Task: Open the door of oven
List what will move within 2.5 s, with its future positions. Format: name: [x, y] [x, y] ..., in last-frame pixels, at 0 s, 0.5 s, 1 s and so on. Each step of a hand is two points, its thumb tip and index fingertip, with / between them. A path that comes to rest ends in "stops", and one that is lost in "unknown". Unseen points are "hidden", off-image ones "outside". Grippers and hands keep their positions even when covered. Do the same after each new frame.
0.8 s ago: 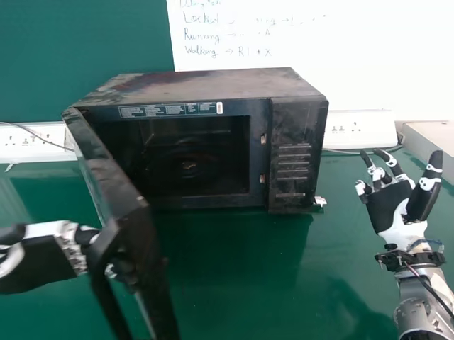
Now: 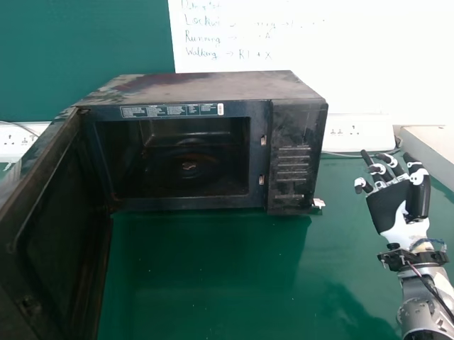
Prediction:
black microwave oven door: [58, 225] [47, 223] [38, 217] [38, 224] stops
right robot hand: [406, 154]/[377, 154] [428, 151]/[380, 162] [439, 151]/[388, 169] [451, 153]/[398, 161] [453, 152]/[395, 152] [453, 149]/[391, 144]

